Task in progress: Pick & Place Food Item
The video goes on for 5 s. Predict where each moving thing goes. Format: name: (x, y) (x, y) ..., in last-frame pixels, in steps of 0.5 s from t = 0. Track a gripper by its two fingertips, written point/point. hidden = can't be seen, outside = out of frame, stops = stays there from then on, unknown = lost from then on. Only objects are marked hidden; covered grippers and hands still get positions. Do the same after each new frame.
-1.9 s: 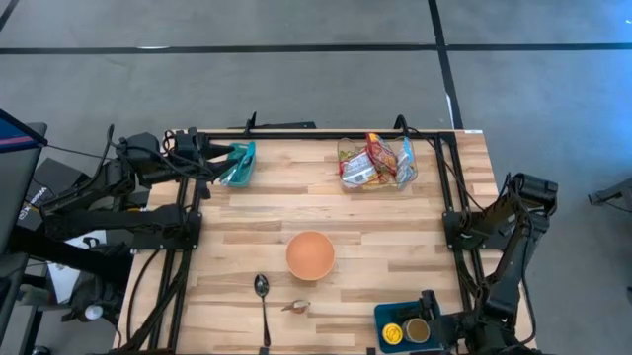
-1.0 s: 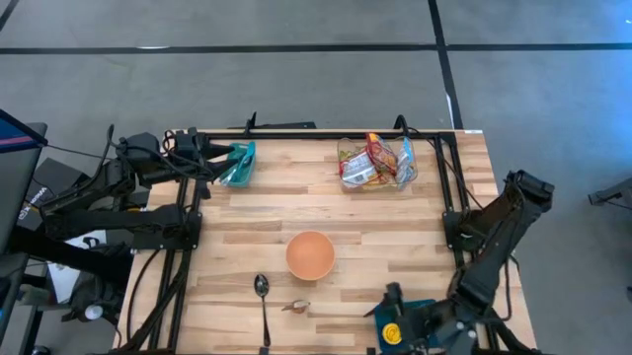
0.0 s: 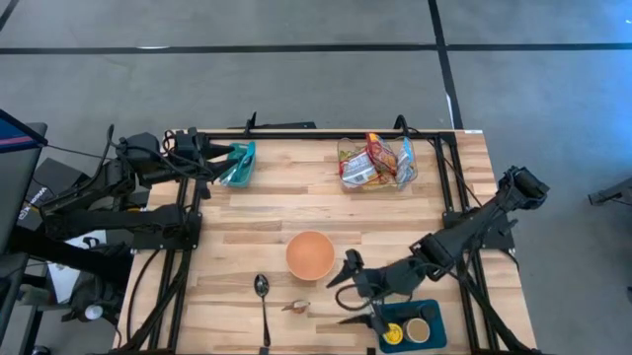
robot's left gripper: (236, 149)/(239, 160) (236, 149)/(239, 160) (236, 149)/(239, 160) (236, 149)/(239, 160) (236, 149)/(239, 160) (236, 149)/(239, 160) (239, 139)/(241, 148) (252, 163)/(248, 168) (282, 227)/(279, 237) (287, 282)/(287, 291) (292, 285)/(293, 293)
robot's right gripper: (338, 323)/(327, 288) (325, 285)/(322, 263) (319, 282)/(318, 272) (324, 280)/(322, 270) (340, 275)/(338, 265) (341, 274)/(339, 265) (341, 272)/(340, 263) (341, 272)/(341, 263) (340, 266)/(340, 257) stops

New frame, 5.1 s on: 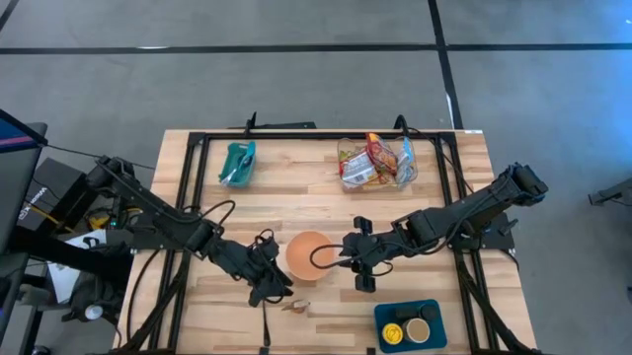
robot's left gripper: (292, 285)/(292, 294) (272, 287)/(271, 299) (271, 301)/(272, 311) (282, 316)/(282, 321) (280, 316)/(280, 316) (282, 312)/(282, 313) (284, 307)/(282, 319) (285, 303)/(283, 316) (286, 304)/(285, 316) (292, 295)/(292, 307) (291, 289)/(292, 300)
robot's right gripper: (339, 265)/(339, 256) (337, 257)/(337, 248) stops

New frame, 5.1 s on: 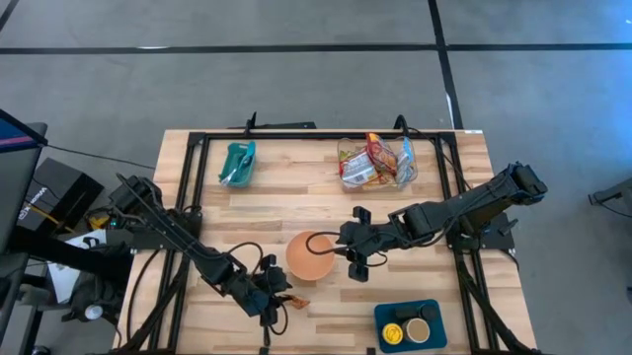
orange snack packet: (296, 302) (297, 299) (303, 286) (311, 264) (318, 251) (332, 256) (342, 255) (341, 256) (342, 256) (348, 259) (354, 261)
robot's left gripper: (291, 289)/(292, 299) (292, 293)/(292, 296) (294, 292)/(294, 292) (301, 253)/(301, 253) (307, 248)/(307, 248) (326, 254)/(326, 254) (333, 254)/(333, 254) (331, 254)/(331, 254) (331, 254)/(331, 254) (326, 251)/(327, 258) (296, 227)/(296, 234)
robot's right gripper: (335, 252)/(336, 243) (335, 252)/(336, 243) (335, 252)/(336, 243) (337, 250)/(337, 241) (337, 249)/(338, 241) (338, 252)/(338, 243) (336, 256)/(336, 247) (336, 255)/(337, 249) (338, 252)/(338, 251) (341, 251)/(341, 251) (353, 250)/(353, 250)

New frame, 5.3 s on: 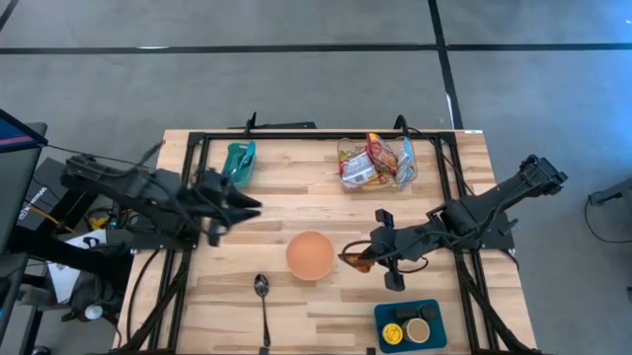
orange snack packet: (358, 262) (361, 266) (364, 269) (403, 298) (442, 327) (452, 334) (445, 337) (442, 338) (439, 338) stops
robot's left gripper: (263, 205)/(262, 212) (227, 186)/(224, 192) (223, 183)/(220, 190) (227, 185)/(224, 192) stops
robot's right gripper: (358, 257)/(358, 257) (360, 260)/(360, 260) (362, 262)/(362, 262) (372, 279)/(372, 279) (440, 319)/(440, 319) (466, 342)/(466, 342) (453, 346)/(453, 346) (453, 347)/(453, 347) (447, 341)/(447, 341) (440, 336)/(440, 336) (434, 332)/(434, 332)

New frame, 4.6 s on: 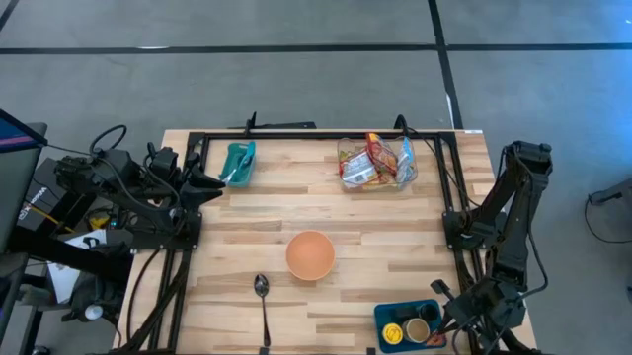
robot's right gripper: (439, 335)/(439, 335) (434, 333)/(434, 333) (438, 338)/(438, 338) (439, 338)/(439, 338) (440, 339)/(437, 335) (442, 340)/(438, 334) (455, 332)/(450, 327) (455, 310)/(454, 310) (433, 288)/(433, 287) (408, 221)/(408, 221) (417, 203)/(417, 203)

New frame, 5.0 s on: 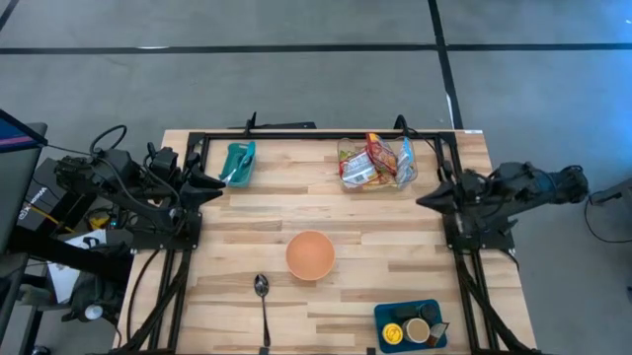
robot's left gripper: (227, 186)/(225, 192) (227, 186)/(225, 192) (227, 186)/(225, 192) (227, 185)/(225, 192) (219, 171)/(215, 178) (214, 155)/(209, 162) (272, 200)/(269, 207) (294, 253)/(294, 254) (266, 284)/(272, 283) (247, 295)/(254, 294) (262, 310)/(268, 308)
robot's right gripper: (415, 201)/(415, 201) (421, 196)/(421, 196) (417, 175)/(417, 175) stops

